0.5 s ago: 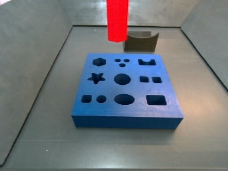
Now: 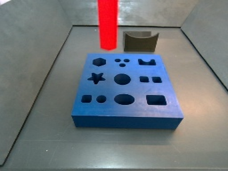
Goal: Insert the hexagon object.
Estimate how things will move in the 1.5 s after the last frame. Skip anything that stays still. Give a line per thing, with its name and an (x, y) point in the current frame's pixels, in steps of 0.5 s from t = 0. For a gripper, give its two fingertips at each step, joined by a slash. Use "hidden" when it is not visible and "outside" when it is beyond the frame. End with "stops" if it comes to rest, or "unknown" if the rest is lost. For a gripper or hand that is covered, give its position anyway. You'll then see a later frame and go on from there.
red hexagonal peg: (108, 19) (94, 34) (96, 37) (94, 45)
robot gripper: outside (83, 24)/(103, 23) (86, 28)/(104, 27) (85, 38)/(102, 37)

